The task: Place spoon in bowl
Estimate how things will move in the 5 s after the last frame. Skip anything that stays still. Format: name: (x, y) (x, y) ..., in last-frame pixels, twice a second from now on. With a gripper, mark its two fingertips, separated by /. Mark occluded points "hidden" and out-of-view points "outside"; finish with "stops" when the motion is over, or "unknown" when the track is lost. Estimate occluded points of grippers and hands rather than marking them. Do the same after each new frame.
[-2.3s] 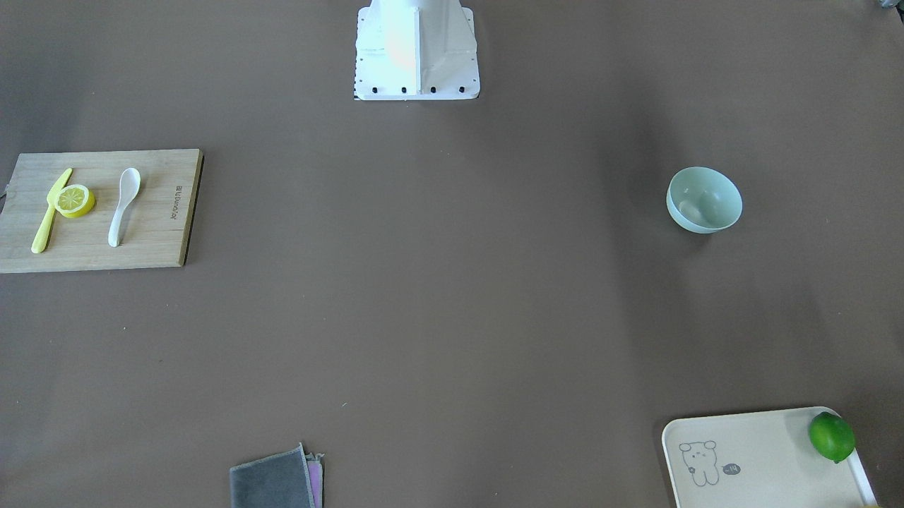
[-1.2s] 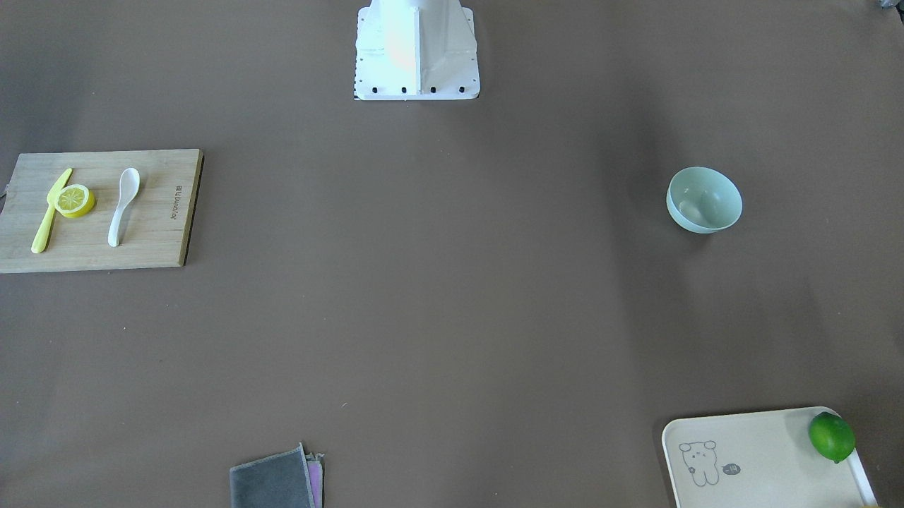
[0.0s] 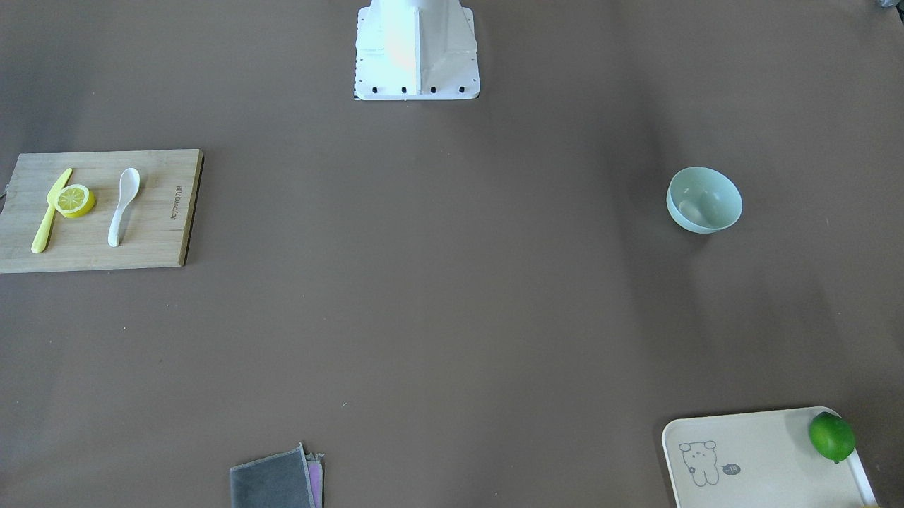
pale green bowl: (703, 200) (703, 200) (703, 200) (703, 200) (703, 200) (702, 200) (700, 200) (698, 200) (625, 194) (549, 188) (470, 187)
robot's left gripper: outside outside outside outside/(902, 171) (856, 197)/(809, 190) (793, 199)/(747, 191) (748, 199)/(705, 189) (725, 199)/(709, 195) (699, 194)/(697, 193) (610, 199)/(608, 199) (486, 186)/(484, 186)
robot's right gripper: outside outside outside outside outside outside outside outside outside outside (52, 197)/(4, 202)

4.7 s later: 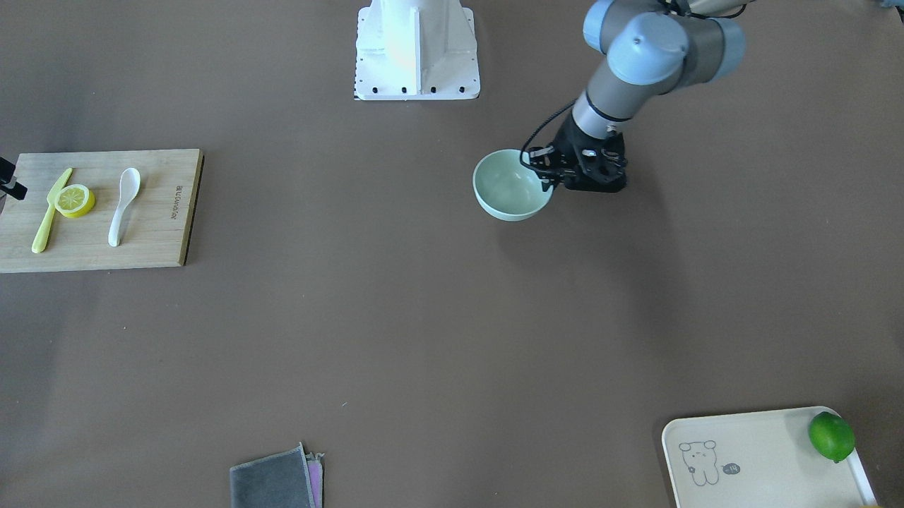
pale green bowl: (513, 185) (431, 189) (422, 191) stops
white spoon: (124, 203) (124, 203) (124, 203) (124, 203) (124, 203) (124, 203) (124, 203) (124, 203) (122, 203) (121, 203) (166, 201)
robot's left gripper: (546, 192)/(543, 191) (459, 192)/(457, 192) (452, 196)/(450, 196) (454, 196)/(452, 196) (452, 198)/(449, 198) (468, 196)/(430, 195) (470, 196)/(431, 195) (471, 196)/(432, 195) (477, 195)/(438, 194) (479, 194)/(440, 192) (502, 186)/(463, 182)
robot's right gripper: (20, 195)/outside (79, 201)/(31, 206) (105, 202)/(58, 207) (120, 206)/(73, 212) (129, 215)/(85, 220) (130, 215)/(96, 217) (132, 214)/(101, 216) (132, 213)/(109, 214) (133, 212)/(111, 214) (127, 213)/(119, 213) (138, 213)/(129, 214)

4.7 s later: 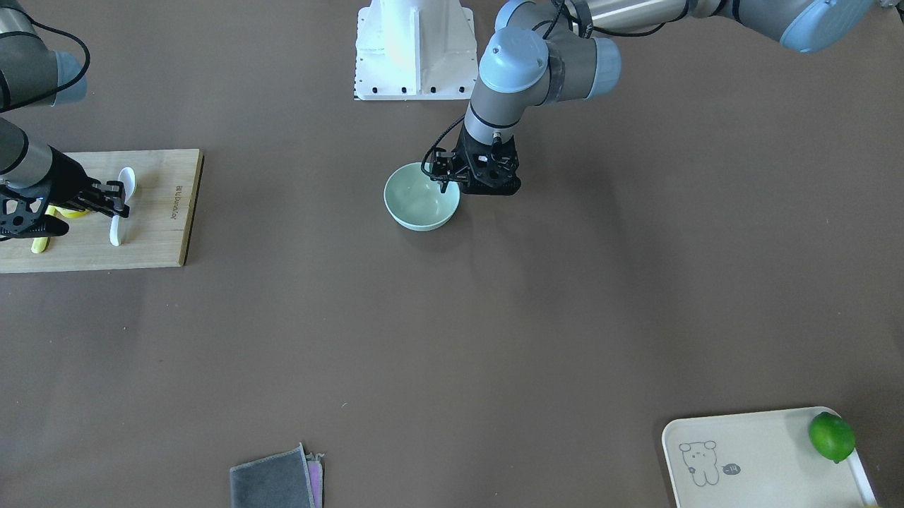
white spoon: (121, 203) (206, 199) (290, 194) (355, 190) (397, 191) (406, 205) stops
robot's left gripper: (481, 192)/(441, 191) (552, 183)/(506, 176) (664, 194)/(614, 185) (750, 193)/(697, 183) (764, 194)/(710, 183) (762, 198)/(708, 187) (759, 193)/(707, 181) (817, 170)/(766, 154) (888, 168)/(835, 156) (897, 166)/(852, 156) outside/(870, 169)
robot's right gripper: (129, 213)/(121, 213) (162, 219)/(154, 219) (274, 215)/(266, 214) (366, 191)/(358, 189) (407, 196)/(399, 193) (412, 200)/(395, 194) (341, 200)/(295, 186) (131, 213)/(72, 209) outside outside outside

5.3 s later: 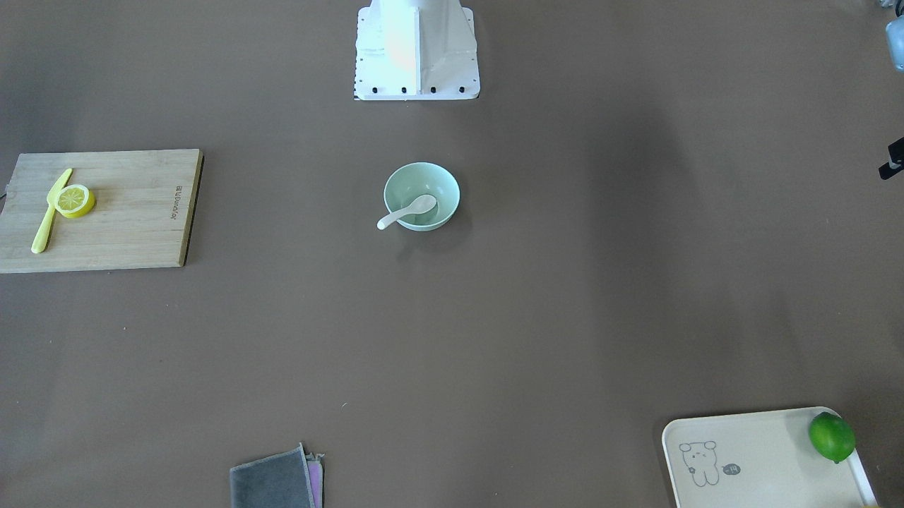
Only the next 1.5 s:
robot's left gripper: outside/(877, 176) outside/(899, 169) outside outside

